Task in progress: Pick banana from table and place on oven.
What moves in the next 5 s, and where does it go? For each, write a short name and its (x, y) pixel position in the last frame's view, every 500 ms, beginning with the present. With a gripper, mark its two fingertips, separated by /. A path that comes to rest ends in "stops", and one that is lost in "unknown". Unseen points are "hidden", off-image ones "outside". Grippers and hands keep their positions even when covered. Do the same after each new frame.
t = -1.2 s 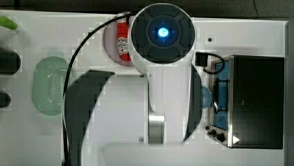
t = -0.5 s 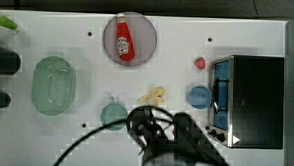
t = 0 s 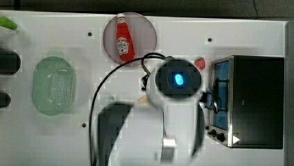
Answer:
peeled yellow banana: (154, 96) hidden (154, 96) (154, 96) hidden hidden hidden hidden hidden (254, 108) (263, 109)
gripper: (168, 110)/(151, 88) (162, 111)/(149, 95) (161, 99)/(148, 83) (158, 113)/(147, 99) (154, 106)/(148, 98) (155, 101)/(151, 97) (155, 104)/(150, 97) (168, 89)/(160, 78) (211, 94)/(206, 85) (264, 118)/(258, 111) (280, 123)/(267, 111)

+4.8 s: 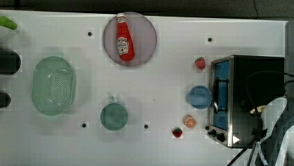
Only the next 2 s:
peeled yellow banana: (269, 111) (255, 105) (255, 103) hidden (255, 103)
gripper: (280, 122)/(272, 113) (280, 119)/(261, 103) (275, 108)/(252, 88) (209, 115)/(184, 89) (165, 128)/(137, 99)

